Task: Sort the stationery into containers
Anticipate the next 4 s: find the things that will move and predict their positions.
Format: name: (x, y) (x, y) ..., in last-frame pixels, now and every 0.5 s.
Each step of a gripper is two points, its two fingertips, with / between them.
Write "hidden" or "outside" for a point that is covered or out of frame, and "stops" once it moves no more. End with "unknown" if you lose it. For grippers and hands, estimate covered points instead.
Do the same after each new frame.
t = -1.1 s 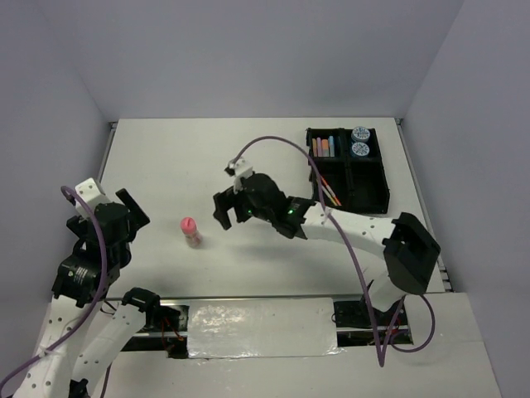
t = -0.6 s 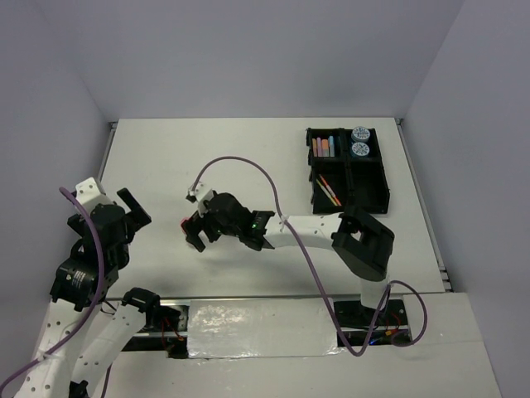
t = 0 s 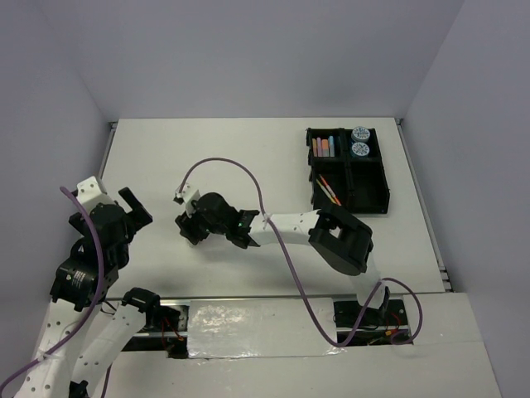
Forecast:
pink-capped clear tube: (191, 232) hidden hidden (372, 172) (371, 180) stops
robot's left gripper: (108, 219)/(139, 203) (122, 214)/(153, 202) (151, 211)/(182, 207) (156, 211)/(187, 209) (156, 211)/(186, 208) (156, 211)/(187, 209) (157, 211)/(187, 209) (124, 215)/(155, 204) (90, 227)/(120, 207)
robot's right gripper: (181, 233)/(190, 221) (222, 204)/(233, 195) (364, 140)/(379, 144) (372, 157)/(386, 161) (364, 171)/(376, 175) (366, 172)/(380, 177) (359, 170)/(384, 179) (341, 159)/(371, 162) (373, 209)/(406, 209)

